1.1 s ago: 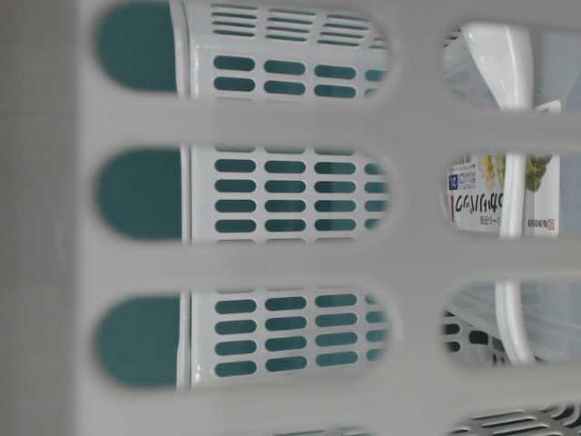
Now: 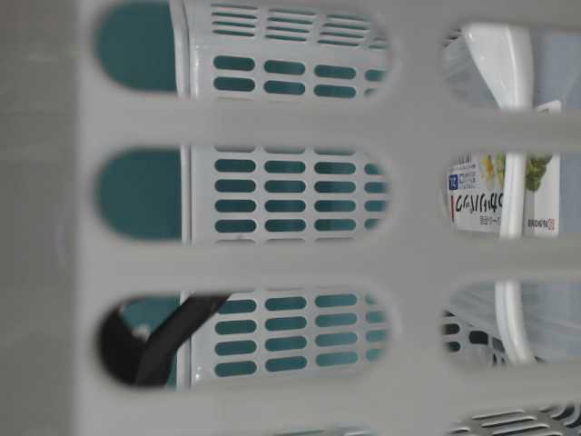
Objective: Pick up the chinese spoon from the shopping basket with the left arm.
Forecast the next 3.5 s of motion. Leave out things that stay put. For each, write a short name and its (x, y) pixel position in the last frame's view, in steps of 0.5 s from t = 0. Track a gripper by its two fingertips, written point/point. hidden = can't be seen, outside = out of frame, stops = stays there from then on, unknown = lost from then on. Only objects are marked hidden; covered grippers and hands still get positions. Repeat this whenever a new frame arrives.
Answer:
white chinese spoon: (510, 174) (510, 174) (510, 174) (507, 174) (243, 172) (107, 174) (89, 167) (88, 177)
black robot gripper: (247, 277)/(218, 304) (462, 193)/(420, 250) (579, 180)/(522, 231) (541, 170)/(538, 195) (267, 160)/(266, 177) (130, 169)/(133, 187) (111, 166)/(115, 184) (113, 177)/(116, 194)

